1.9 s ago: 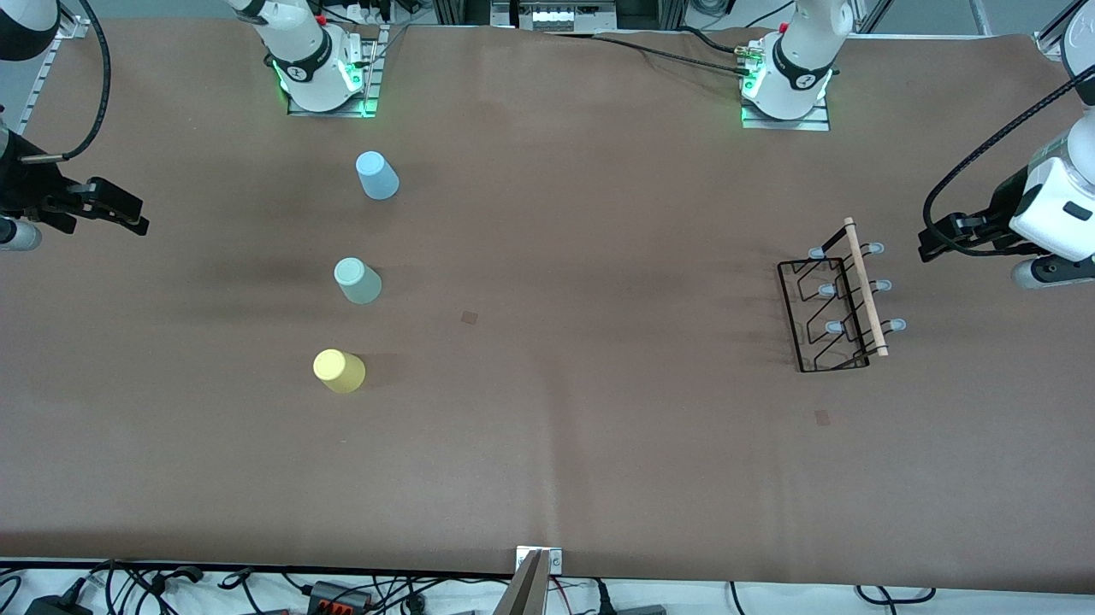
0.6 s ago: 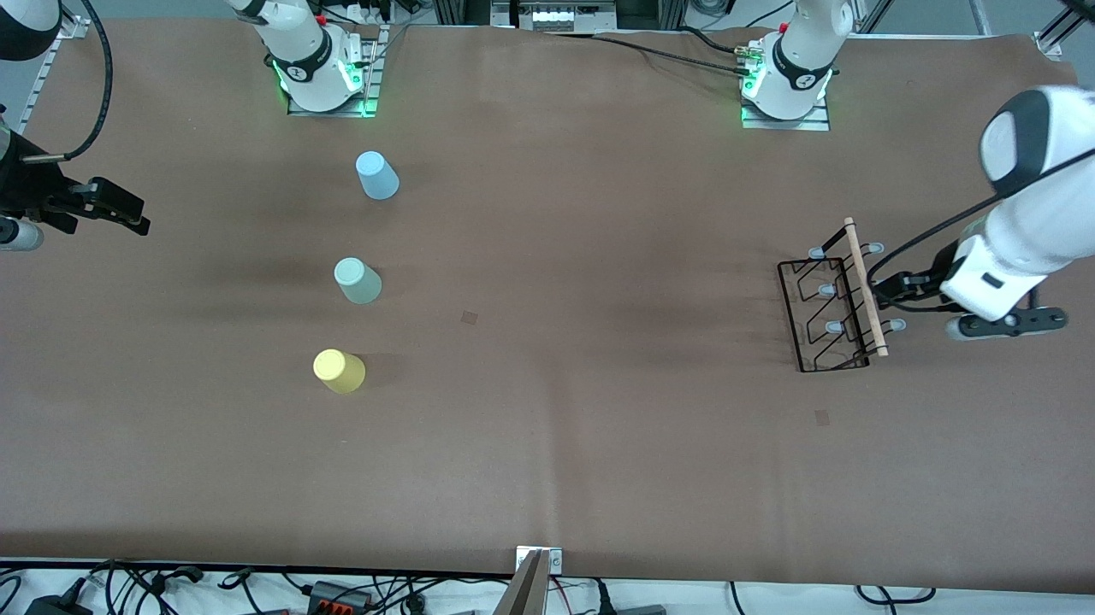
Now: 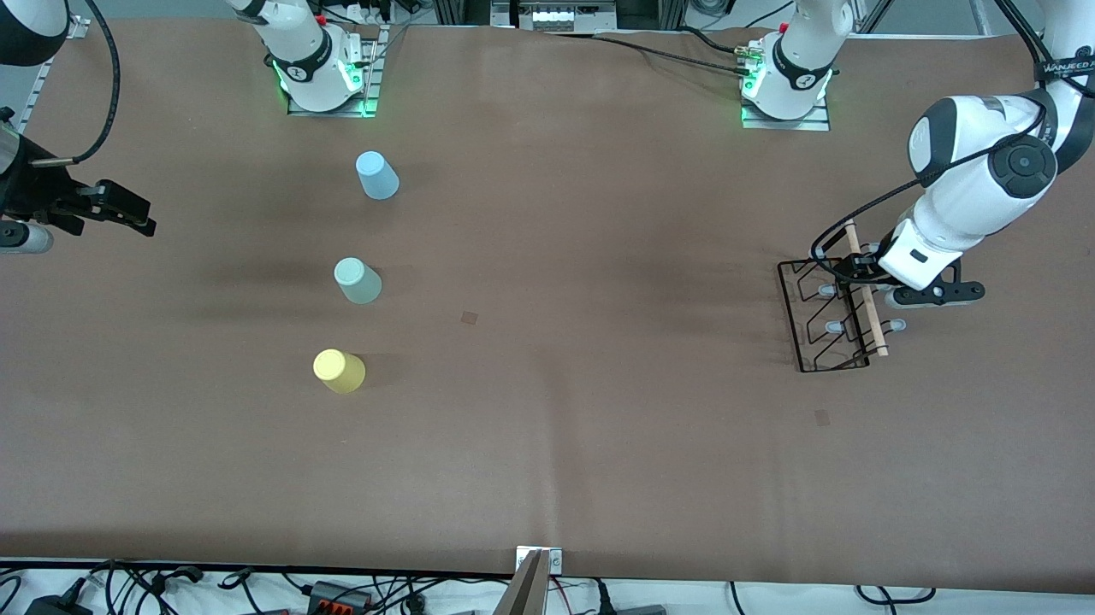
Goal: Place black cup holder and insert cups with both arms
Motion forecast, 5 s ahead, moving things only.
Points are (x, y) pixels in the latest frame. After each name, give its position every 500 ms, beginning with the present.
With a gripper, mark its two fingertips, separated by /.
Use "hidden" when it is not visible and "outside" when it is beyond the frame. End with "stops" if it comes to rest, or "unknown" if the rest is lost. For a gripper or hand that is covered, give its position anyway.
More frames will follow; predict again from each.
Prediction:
black wire cup holder with wooden handle: (838, 302) (838, 302) (840, 302) (779, 294) (675, 280) (573, 266) (564, 266) (554, 265) stops
pale green cup: (358, 280) (358, 280) (358, 280) (358, 280) (358, 280) (358, 280) (356, 280) (355, 280) (398, 259) (475, 221) (508, 208)
robot's left gripper: (841, 286)/(892, 282) (845, 283)/(877, 282) (858, 283)/(867, 282) (825, 281)/(833, 281) (682, 249)/(691, 250) (569, 227)/(577, 229) (540, 241)/(551, 242) (578, 251)/(628, 247) (685, 241)/(750, 232) (739, 244)/(808, 247) (800, 240)/(871, 250)
robot's right gripper: (85, 229)/(151, 230) (121, 236)/(183, 235) (227, 265)/(280, 258) (305, 276)/(354, 272) (317, 268)/(363, 268) (326, 265)/(371, 269) (332, 266)/(375, 271) (338, 270)/(368, 274) (365, 243)/(400, 243) (467, 197)/(503, 196) (490, 191)/(525, 190)

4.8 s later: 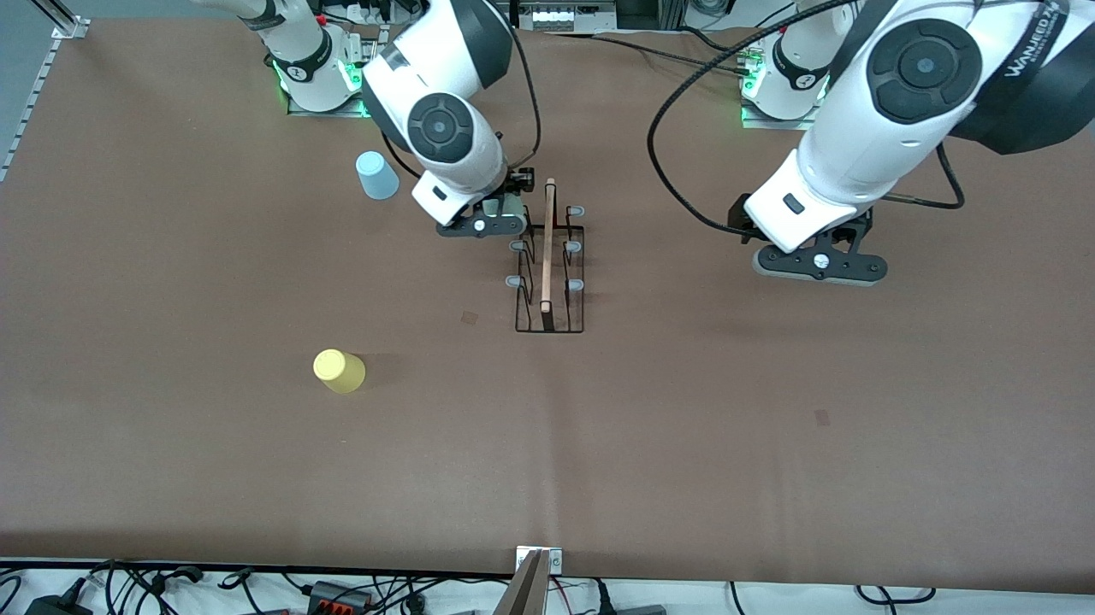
pale green cup: (505, 205) (513, 211) (521, 218) (529, 224) stops
yellow cup: (339, 371) (339, 371) (339, 371) (339, 371) (339, 371) (339, 371) (339, 371) (339, 371) (338, 372) (369, 363) (445, 324)
robot's left gripper: (747, 237)/(816, 244) (887, 242)/(957, 253) (907, 239)/(973, 246) (920, 238)/(987, 243) (916, 240)/(980, 242) (918, 244)/(982, 239) stops
robot's right gripper: (482, 191)/(517, 190) (493, 194)/(527, 193) (502, 197)/(535, 196) (502, 205)/(543, 208) (439, 251)/(488, 266) (322, 337)/(367, 356) (306, 370)/(353, 378) (310, 369)/(356, 372) (314, 364)/(352, 366) (331, 364)/(365, 364) (424, 312)/(460, 314)

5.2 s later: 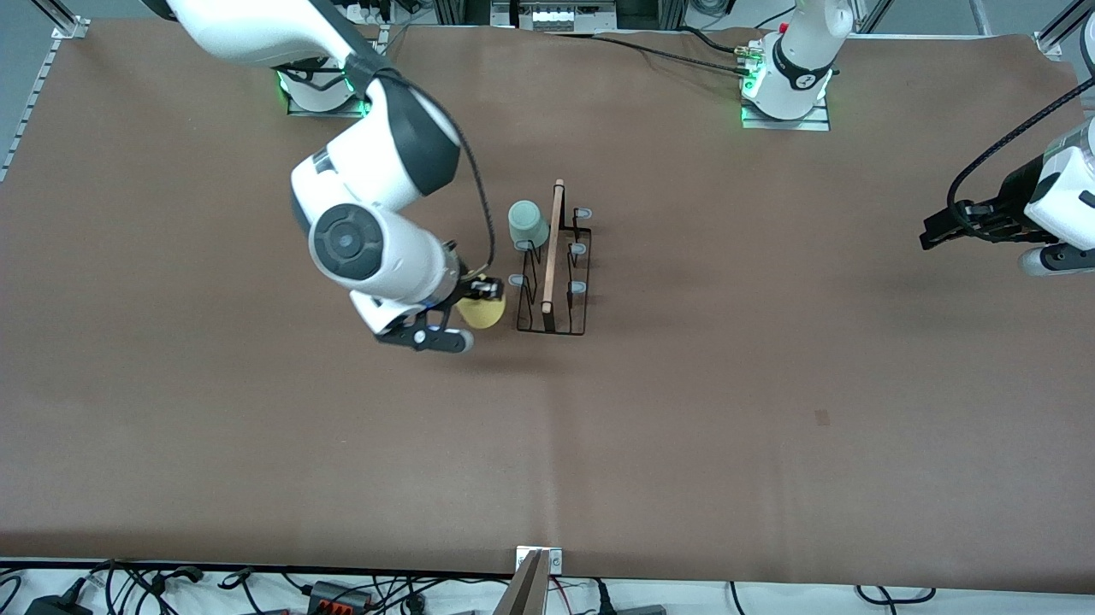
yellow cup: (479, 302) (506, 287) (516, 290) stops
robot's right gripper: (454, 291)/(490, 296) (485, 272)/(520, 278) (494, 278)/(529, 284) (496, 282)/(530, 288) (499, 288)/(532, 294) (483, 296)/(532, 306) (406, 304)/(461, 315) (267, 308)/(327, 320) (113, 302)/(179, 310) (42, 274)/(110, 279) (67, 236)/(133, 240)

